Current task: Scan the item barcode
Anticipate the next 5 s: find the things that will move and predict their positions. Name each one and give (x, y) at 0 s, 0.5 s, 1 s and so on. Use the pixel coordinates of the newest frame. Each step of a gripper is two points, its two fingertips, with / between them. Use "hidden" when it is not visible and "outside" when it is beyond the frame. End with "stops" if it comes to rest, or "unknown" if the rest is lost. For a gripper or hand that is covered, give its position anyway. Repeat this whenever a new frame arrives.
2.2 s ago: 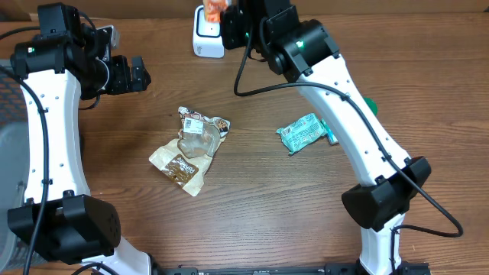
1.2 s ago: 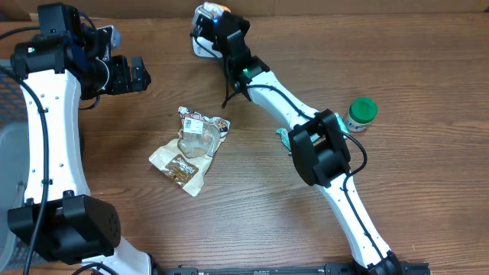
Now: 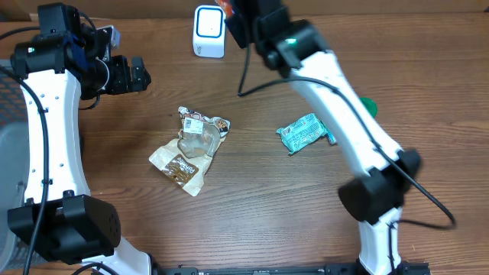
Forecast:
small orange packet: (227, 5) (252, 77) (270, 141) (279, 160) (283, 168) stops
beige and brown pouch with clear window: (190, 150) (190, 150) (190, 150) (190, 150) (190, 150) (190, 150) (190, 150) (199, 140) (214, 122) (220, 115) (217, 115)
robot's right gripper: (244, 12)/(244, 12) (270, 95)/(270, 95) (280, 148)/(280, 148) (291, 169)/(301, 168) (258, 142)/(288, 145) (208, 148)/(237, 157) (202, 140)/(222, 149) (209, 144)/(210, 145) (228, 106)/(237, 106) (234, 116)/(252, 124) (219, 121)/(230, 126)

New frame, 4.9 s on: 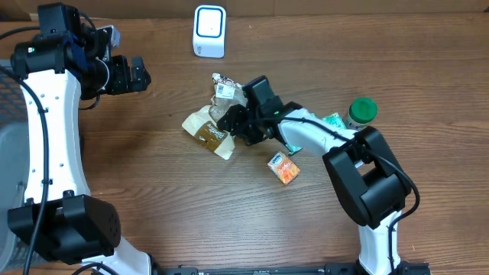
beige and brown pouch with clear window: (218, 115) (216, 112) (217, 89) (217, 66) (222, 46) (234, 31) (246, 17) (237, 13) (240, 10) (271, 45) (305, 98)
robot's right gripper: (221, 125)/(234, 131) (225, 124)/(226, 125) (250, 115)/(250, 115) (238, 91)/(238, 91) (237, 20)/(237, 20) (256, 13)/(256, 13) (258, 17)/(258, 17) (249, 18)/(249, 18) (247, 18)/(247, 18) (277, 37)/(277, 37) (314, 118)/(314, 118)

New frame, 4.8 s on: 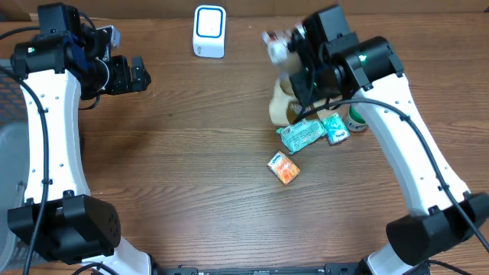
beige and brown pouch with clear window: (298, 80) (315, 124) (319, 139) (319, 144) stops
robot's left gripper: (112, 87)/(150, 80) (112, 87)/(150, 80) (112, 87)/(150, 80) (112, 87)/(150, 80) (112, 87)/(150, 80) (112, 87)/(150, 80) (112, 87)/(150, 80) (112, 87)/(150, 80) (112, 87)/(150, 80) (112, 87)/(150, 80) (97, 77)/(144, 76)
robot's right gripper: (305, 91)/(305, 91) (321, 128)/(332, 126) (318, 116)/(342, 112) (355, 101)/(405, 94) (409, 101)/(471, 104) (386, 109)/(439, 103) (353, 146)/(396, 137) (342, 155)/(381, 148) stops

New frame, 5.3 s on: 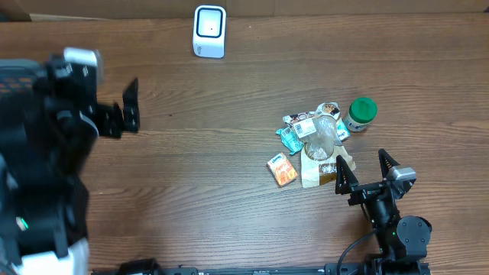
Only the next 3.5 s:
robot's left gripper: (78, 73)/(135, 82) (95, 128)/(148, 133) (113, 152)/(159, 155) (121, 159)/(165, 162) stops

